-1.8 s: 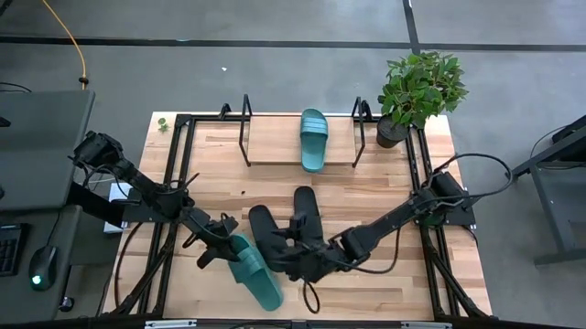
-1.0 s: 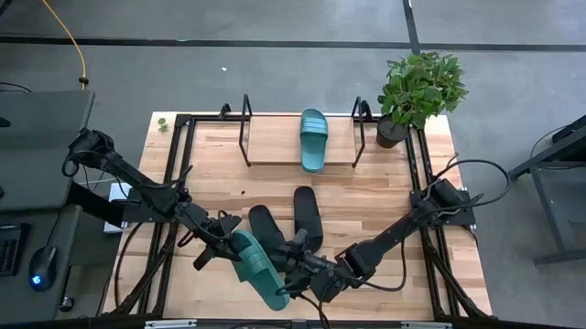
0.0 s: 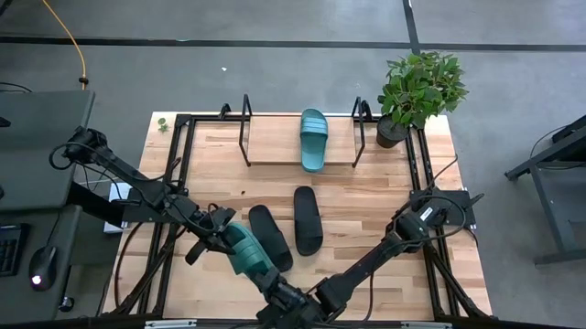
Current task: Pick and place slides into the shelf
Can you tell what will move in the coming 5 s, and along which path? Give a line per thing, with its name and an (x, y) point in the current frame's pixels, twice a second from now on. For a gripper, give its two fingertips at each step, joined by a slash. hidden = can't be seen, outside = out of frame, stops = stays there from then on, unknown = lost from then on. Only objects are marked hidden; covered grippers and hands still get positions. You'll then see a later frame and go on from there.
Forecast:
teal slide sandal: (252, 259) (251, 257) (250, 257) (249, 257) (249, 256) (249, 254) (251, 250) (250, 246) (255, 223) (264, 185) (267, 155)
robot's left gripper: (237, 254)/(236, 255) (237, 253)/(236, 254) (237, 253)/(237, 253) (237, 253)/(237, 253) (237, 253)/(237, 253) (240, 248)/(235, 255) (247, 232)/(243, 244) (243, 220)/(238, 233) (233, 208)/(229, 221) (232, 191)/(231, 205) (229, 181)/(229, 195)
robot's right gripper: (250, 275)/(247, 270) (253, 265)/(250, 259) (251, 257)/(249, 250) (249, 257)/(248, 253) (247, 258)/(247, 257) (247, 257)/(247, 257) (250, 254)/(250, 254) (250, 248)/(250, 248) (256, 220)/(256, 220) (269, 182)/(269, 182) (267, 141)/(267, 141)

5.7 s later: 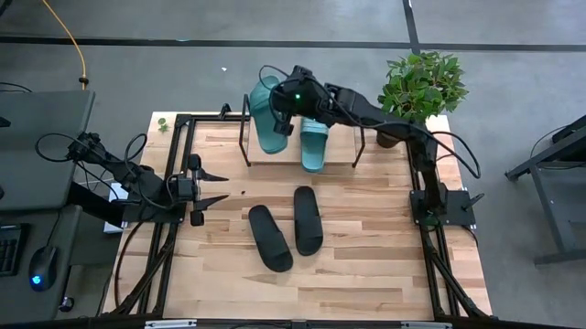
teal slide sandal: (268, 115) (280, 111) (293, 123) (305, 127) (328, 142) (346, 162) (326, 159) (303, 145) (294, 138) (283, 136) (284, 135)
robot's right gripper: (274, 98)/(274, 98) (286, 91)/(286, 91) (299, 100)/(299, 100) (307, 105)/(307, 105) (342, 108)/(342, 108) (352, 136)/(352, 136) (339, 137)/(339, 137) (311, 127)/(311, 127) (303, 125)/(303, 125) (296, 123)/(296, 123) (293, 121)/(293, 121)

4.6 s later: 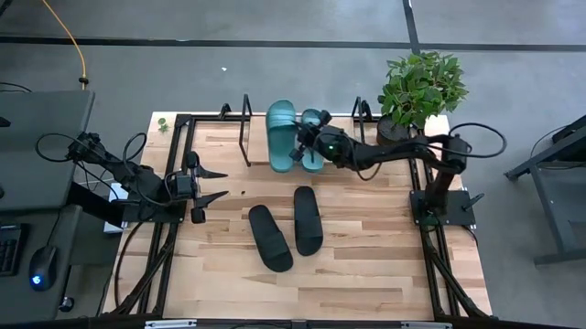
teal slide sandal: (281, 136) (285, 134) (286, 139) (293, 139) (301, 140) (305, 141) (313, 143) (321, 143) stops
teal slide sandal: (313, 140) (313, 140) (313, 140) (320, 141) (326, 141) (331, 142) (340, 145) (348, 147) (350, 148) stops
wooden shelf with black metal frame: (302, 138) (302, 138) (302, 138) (306, 138) (310, 138) stops
robot's right gripper: (292, 122)/(292, 122) (293, 121)/(293, 121) (293, 126)/(293, 126) (299, 128)/(299, 128) (308, 125)/(308, 125) (313, 129)/(313, 129) (322, 128)/(322, 128) (328, 131)/(328, 131) (331, 129)/(331, 129) stops

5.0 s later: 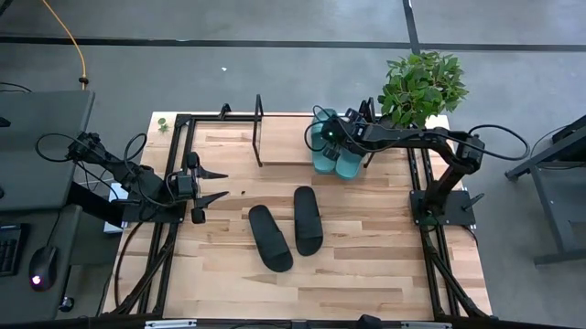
robot's right gripper: (333, 132)/(335, 128) (329, 134)/(334, 124) (324, 162)/(328, 153) (335, 190)/(337, 181) (341, 191)/(343, 181) (342, 192)/(344, 183) (346, 197)/(348, 189) (347, 189)/(350, 180) (350, 182)/(353, 173) (354, 183)/(358, 174) (348, 192)/(351, 184)

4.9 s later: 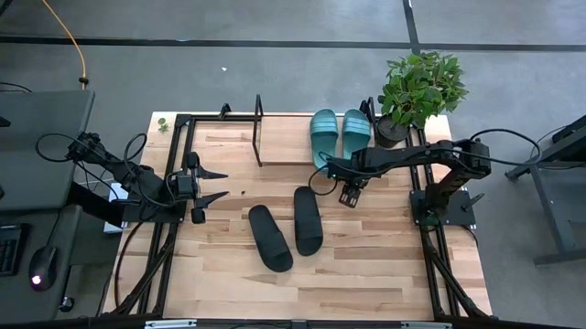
robot's right gripper: (349, 190)/(353, 182) (322, 186)/(324, 177) (305, 157)/(307, 148) (299, 149)/(301, 140) (307, 149)/(308, 141) (303, 145)/(304, 136) (313, 142)/(315, 133) (311, 144)/(313, 136) (295, 147)/(296, 138) (283, 145)/(284, 135) (288, 159)/(289, 149)

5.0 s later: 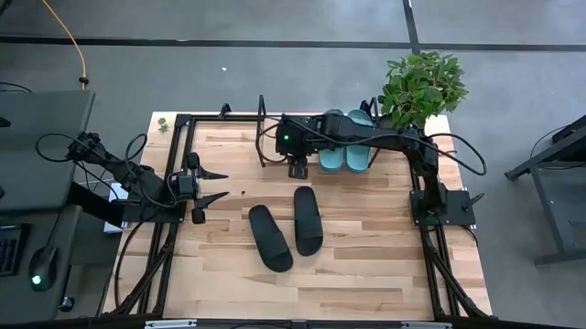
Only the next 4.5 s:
robot's left gripper: (229, 178)/(230, 192) (229, 178)/(230, 192) (229, 179)/(230, 193) (230, 184)/(230, 197) (236, 191)/(237, 203) (239, 197)/(240, 208) stops
robot's right gripper: (288, 159)/(289, 149) (282, 185)/(282, 174) (280, 205)/(280, 194) (281, 222)/(282, 210) (286, 229)/(288, 218) (292, 246)/(294, 235) (296, 253)/(297, 243) (304, 246)/(306, 236) (313, 243)/(315, 234) (310, 238)/(313, 229)

